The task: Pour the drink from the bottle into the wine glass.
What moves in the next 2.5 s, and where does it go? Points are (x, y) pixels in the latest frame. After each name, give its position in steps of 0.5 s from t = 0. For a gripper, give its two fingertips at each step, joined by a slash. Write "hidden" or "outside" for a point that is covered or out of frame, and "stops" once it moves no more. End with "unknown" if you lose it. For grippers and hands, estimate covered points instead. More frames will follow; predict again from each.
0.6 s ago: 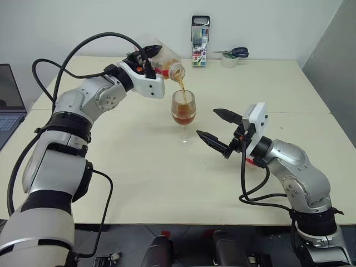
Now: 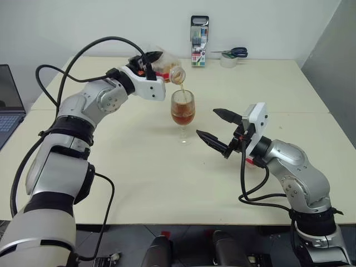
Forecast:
clear plastic bottle with red label: (160, 63) (159, 70) (133, 83) (111, 114) (108, 120) (108, 120)
left gripper: (163, 52)/(155, 74) (160, 60)/(155, 80) (122, 82)/(141, 87) (99, 115)/(122, 116) (94, 126)/(121, 127) (87, 137)/(121, 138)
right gripper: (196, 130)/(213, 110) (194, 131)/(210, 110) (184, 143)/(198, 118) (172, 149)/(184, 122) (172, 150)/(185, 125) (181, 150)/(196, 131)

